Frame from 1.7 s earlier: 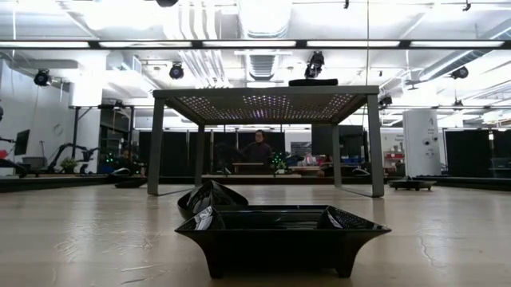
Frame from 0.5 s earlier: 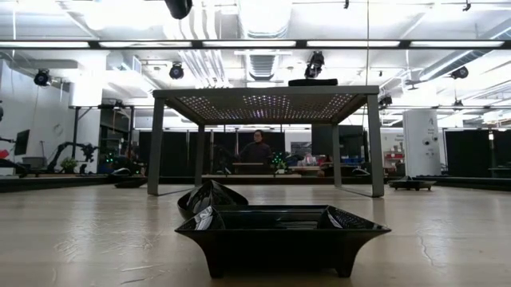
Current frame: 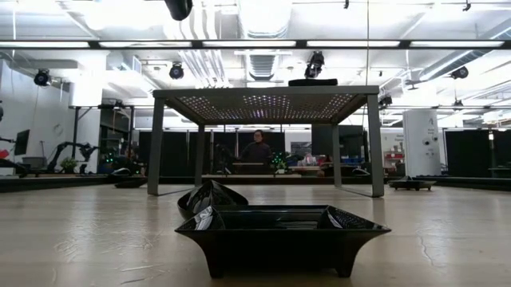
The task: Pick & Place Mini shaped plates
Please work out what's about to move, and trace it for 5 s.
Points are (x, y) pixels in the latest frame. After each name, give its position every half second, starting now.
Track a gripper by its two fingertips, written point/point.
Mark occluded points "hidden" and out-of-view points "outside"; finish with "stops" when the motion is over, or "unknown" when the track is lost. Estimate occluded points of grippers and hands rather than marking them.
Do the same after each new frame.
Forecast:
black square mini plate: hidden hidden (226, 14) (227, 69) (228, 84) hidden hidden hidden hidden hidden hidden
robot's left gripper: outside outside (213, 22)/(213, 22) (215, 72)/(215, 72) (211, 81)/(211, 81) (209, 86)/(209, 86) (209, 87)/(209, 87) (208, 90)/(211, 87) (204, 79)/(211, 70) (200, 41)/(204, 30) (201, 3)/outside

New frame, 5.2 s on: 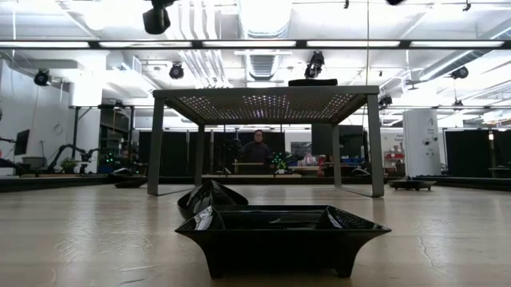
black square mini plate: (283, 239) (283, 239) (283, 239) (283, 239) (283, 239) (283, 239) (286, 239) (301, 240) hidden hidden hidden
robot's right gripper: outside outside/(380, 24) (315, 30)/(376, 87) (245, 118)/(336, 188) (301, 150)/(386, 198) (322, 185)/(385, 218) (307, 222)/(366, 254) (330, 236)/(354, 249) (308, 173)/(308, 173) (236, 22)/(236, 22) outside

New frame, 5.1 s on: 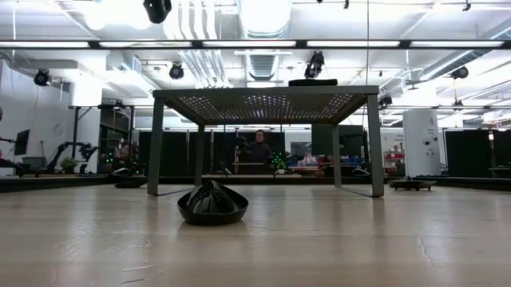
black square mini plate: hidden hidden hidden hidden hidden hidden hidden (233, 0) (229, 15) (226, 48) (227, 72)
robot's left gripper: outside outside outside outside outside outside outside outside (217, 16)/(217, 16) (212, 50)/(212, 50) (209, 74)/(209, 74)

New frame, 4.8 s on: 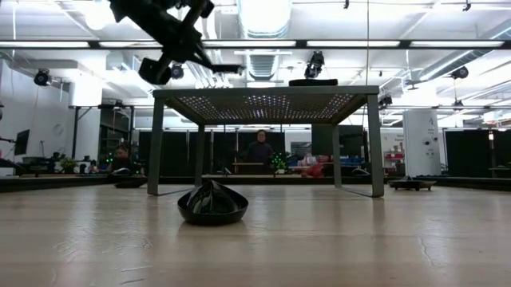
black square mini plate: (228, 69) (227, 77) (226, 85) (226, 86) hidden hidden hidden hidden hidden hidden hidden
robot's left gripper: (210, 66)/(210, 66) (210, 82)/(210, 82) (210, 84)/(210, 84) (208, 83)/(208, 83) (208, 83)/(209, 82) (205, 74)/(212, 65) (222, 19)/(224, 7) (219, 11)/outside outside stops
robot's right gripper: outside outside outside outside outside outside (270, 7)/(283, 7) (339, 27)/(357, 29) (356, 53)/(379, 57) (401, 73)/(419, 76) (459, 124)/(467, 119)

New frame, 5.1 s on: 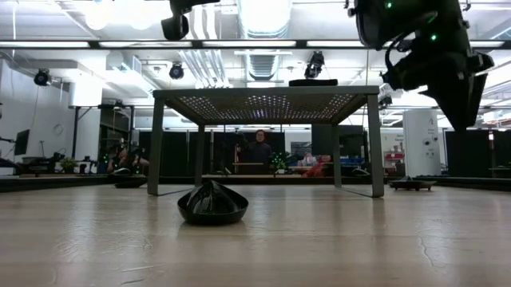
black square mini plate: (413, 185) (413, 185) (413, 185) (413, 185) (413, 185) (413, 185) (412, 184) (408, 182) (403, 179) (394, 163) (370, 116)
robot's right gripper: (464, 131)/(473, 126) (416, 92)/(432, 96) (411, 106)/(430, 112) (413, 139)/(427, 145) (421, 159)/(436, 165) (421, 176)/(435, 180) (420, 184)/(432, 187) (431, 188)/(432, 188) (420, 180)/(420, 180) (404, 159)/(404, 159) (383, 114)/(383, 114)

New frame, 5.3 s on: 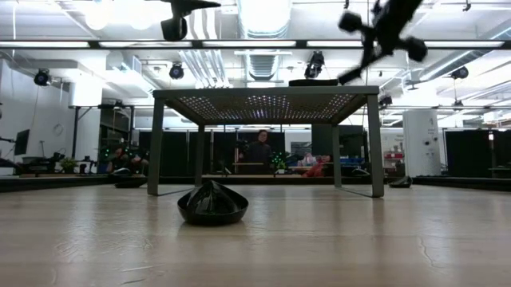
black square mini plate: (349, 77) (307, 31) (268, 14) (250, 7) (247, 7) (243, 7) (233, 28) (224, 54) (228, 81) (225, 87) (225, 88)
robot's left gripper: (217, 4)/outside (228, 18)/(230, 8) (232, 19)/(234, 9) (231, 17)/(234, 8) (231, 15)/(234, 6) (233, 10)/(233, 9) (225, 23)/(225, 23) (211, 54)/(211, 54) (212, 79)/(212, 79) (211, 85)/(215, 80) (199, 80)/(206, 70)
robot's right gripper: (360, 72)/(360, 72) (318, 26)/(318, 26) (277, 12)/(277, 12) (262, 2)/(262, 2) (259, 2)/(259, 2) outside (260, 7)/(269, 13) (257, 5)/(272, 15) stops

